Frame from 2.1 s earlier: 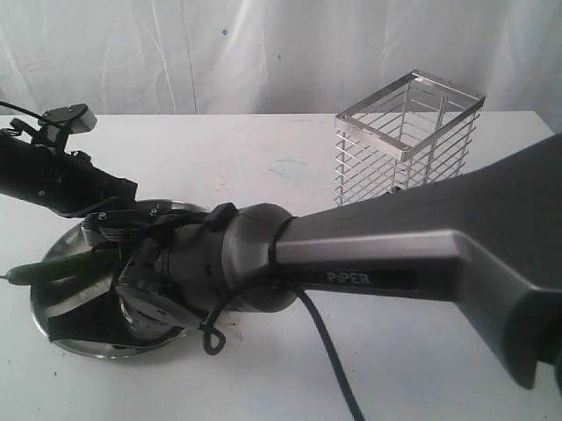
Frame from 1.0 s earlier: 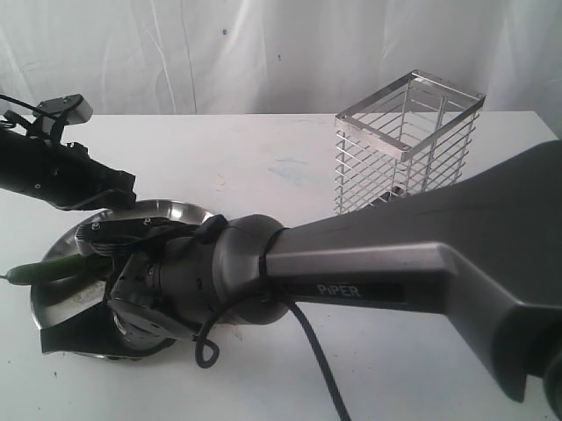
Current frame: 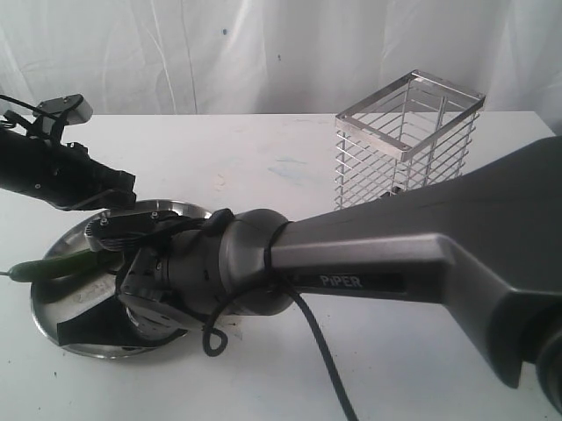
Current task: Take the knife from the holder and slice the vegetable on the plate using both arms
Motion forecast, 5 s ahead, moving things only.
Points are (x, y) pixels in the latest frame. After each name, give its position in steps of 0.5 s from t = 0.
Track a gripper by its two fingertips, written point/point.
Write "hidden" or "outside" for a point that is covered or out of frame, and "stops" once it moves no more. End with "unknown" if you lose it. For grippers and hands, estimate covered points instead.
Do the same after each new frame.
robot's left gripper: (137, 204)/(139, 203) (137, 204)/(139, 203) (138, 205)/(140, 204) (121, 236)/(124, 236) (120, 243)/(123, 242) (120, 219)/(123, 218) (119, 232)/(121, 232) (119, 240)/(122, 240) (121, 242)/(123, 241) (124, 221)/(127, 221) (113, 247)/(116, 247)
robot's right gripper: (136, 328)/(154, 324) (129, 335)/(148, 330) (128, 337)/(146, 332) (127, 338)/(145, 333) (128, 339)/(147, 334) (128, 339)/(147, 334) (128, 339)/(147, 334) (127, 339)/(146, 333) (130, 347)/(149, 342) (131, 348)/(150, 342) (135, 353)/(153, 347)

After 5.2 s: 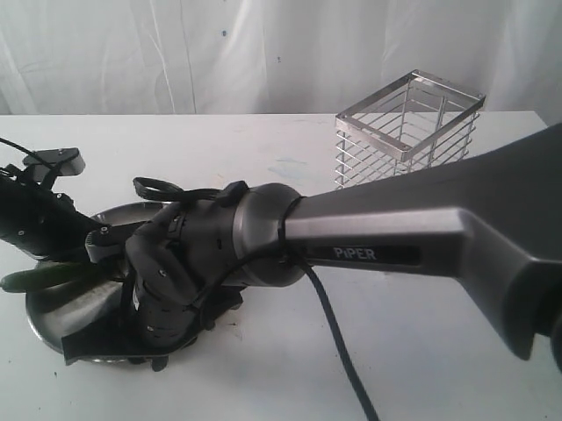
knife: (137, 298) (140, 309) (138, 310) (139, 313) (140, 316) (137, 311) (130, 296) (139, 279) (166, 237) (178, 215) (177, 214)
green cucumber: (59, 274) (59, 275) (51, 284) (49, 287) (47, 289) (44, 291) (41, 292) (38, 291) stops
robot's left gripper: (111, 259)/(113, 258) (109, 256)/(112, 256) (110, 259)/(113, 259) (105, 221)/(108, 221) (103, 206)/(105, 205) (104, 206)/(107, 205) (106, 205)/(109, 205) (53, 170)/(69, 169) outside/(37, 230) (7, 255)/(42, 278) (28, 273)/(63, 295)
robot's right gripper: (138, 355)/(156, 349) (146, 376)/(165, 368) (140, 378)/(158, 369) (137, 368)/(155, 359) (134, 369)/(151, 360) (149, 383)/(167, 372) (147, 357)/(165, 345) (163, 344)/(180, 331) (221, 260)/(236, 251) (208, 264)/(223, 255) (206, 263)/(221, 253)

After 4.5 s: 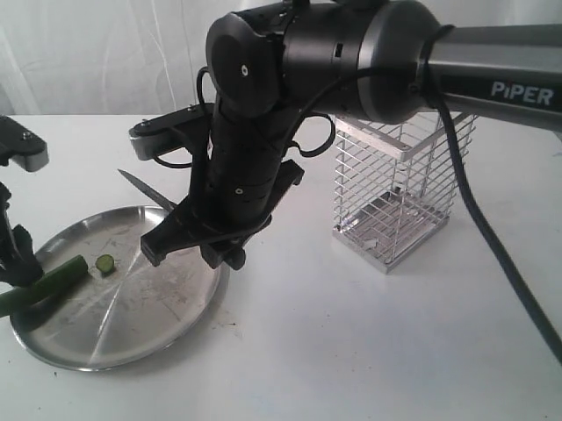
knife: (178, 215) (177, 214) (175, 211) (176, 208) (178, 205) (179, 202) (180, 201) (181, 200) (179, 197) (180, 198) (184, 203)
green cucumber: (37, 289) (37, 289) (37, 289) (49, 282) (61, 276) (74, 269) (73, 263) (74, 263) (95, 288) (97, 294) (94, 287)
small cucumber slice: (104, 264) (104, 264) (104, 264) (111, 266) (117, 268) (123, 270) (120, 260) (125, 241) (120, 246) stops
robot's left gripper: (7, 255)/(42, 278) (28, 273)/(63, 295) (41, 275)/(77, 297) (51, 287)/(77, 304) (62, 267)/(78, 285) (89, 261)/(101, 281) (94, 258)/(107, 278) (81, 254)/(94, 276) (112, 286)/(121, 308) (114, 277)/(129, 301) (108, 231)/(128, 259)
robot's right gripper: (208, 264)/(223, 255) (206, 263)/(221, 253) (204, 261)/(220, 252) (203, 260)/(219, 250) (201, 255)/(216, 246) (202, 252)/(219, 245) stops

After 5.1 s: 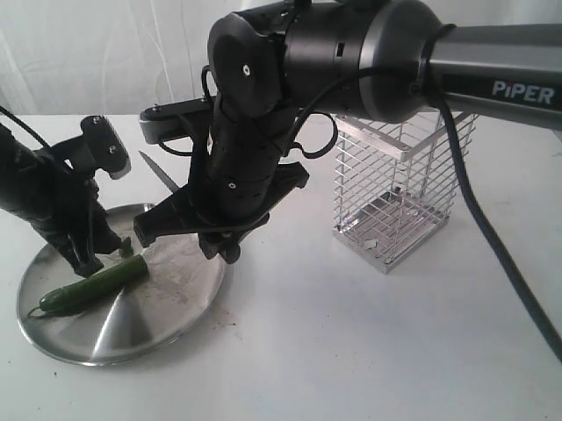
knife: (185, 203) (165, 258) (162, 296) (156, 297) (160, 305) stops
robot's left gripper: (105, 218)/(126, 247) (96, 190)/(120, 219) (95, 186)/(122, 212) (97, 185)/(126, 209) (98, 185)/(127, 208) (99, 186)/(128, 208) (99, 186)/(128, 208) (99, 186)/(128, 208) (99, 186)/(129, 208) (115, 222)/(134, 231) (121, 236)/(141, 241)
robot's right gripper: (205, 254)/(221, 248) (183, 306)/(201, 297) (174, 354)/(193, 345) (168, 351)/(187, 342) (174, 363)/(192, 354) (176, 359)/(193, 350) (178, 357)/(196, 348) (175, 360)/(193, 351) stops

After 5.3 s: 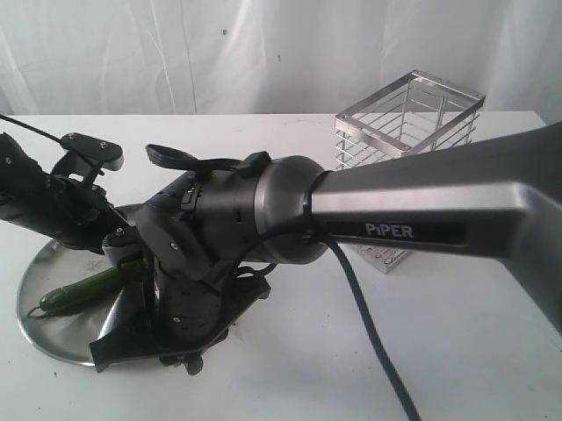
knife: (158, 304) (158, 304) (158, 306) (158, 305) (158, 304) (158, 304) (158, 308) (158, 313) (154, 316) (148, 316) (149, 320)
green cucumber: (94, 286) (94, 286) (94, 286) (94, 286) (94, 286) (94, 286) (90, 293) (86, 303) (78, 308) (67, 309) (67, 309)
round steel plate: (120, 284) (120, 284) (120, 284) (120, 284) (120, 284) (120, 284) (118, 287) (114, 290) stops
robot's left gripper: (121, 236)/(142, 240) (121, 233)/(141, 236) (122, 255)/(142, 258) (129, 227)/(139, 228) (134, 241)/(137, 241) (136, 254)/(138, 255) (135, 249)/(138, 249) (132, 229)/(135, 229) (131, 230)/(134, 231) stops
robot's right gripper: (173, 359)/(191, 351) (172, 360)/(190, 351) (173, 362)/(191, 353) (172, 361)/(190, 352) (172, 361)/(190, 352) (171, 360)/(189, 352) (171, 361)/(189, 352) (173, 373)/(191, 364) (176, 392)/(194, 382) (160, 381)/(178, 371) (162, 381)/(179, 371)

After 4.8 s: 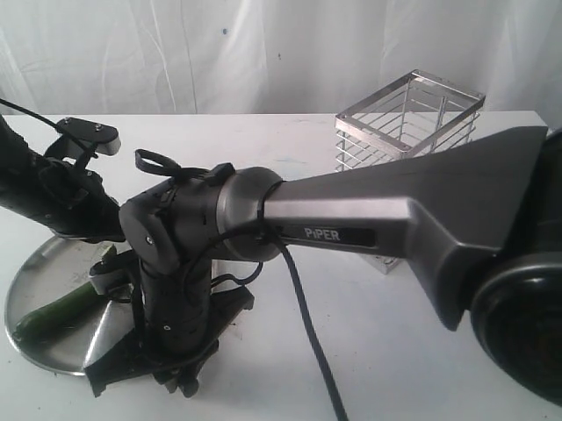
knife: (149, 322) (149, 316) (150, 323) (150, 328) (139, 314) (133, 310) (133, 310) (133, 310) (133, 309) (133, 308) (136, 314)
green cucumber: (67, 309) (67, 309) (65, 310) (63, 310) (55, 312) stops
round steel plate: (111, 292) (111, 292) (110, 293) (108, 294) (103, 295) stops
robot's left gripper: (131, 233)/(133, 234) (131, 230)/(133, 231) (131, 258)/(134, 258) (109, 270)/(113, 270) (103, 264)/(106, 263) (101, 269)/(104, 267) (101, 277)/(103, 275) (115, 288)/(117, 286) (122, 257)/(124, 256) (124, 282)/(126, 281) (105, 244)/(107, 243)
robot's right gripper: (164, 388)/(181, 378) (162, 380)/(179, 370) (163, 389)/(179, 379) (165, 397)/(181, 386) (147, 374)/(164, 364) stops

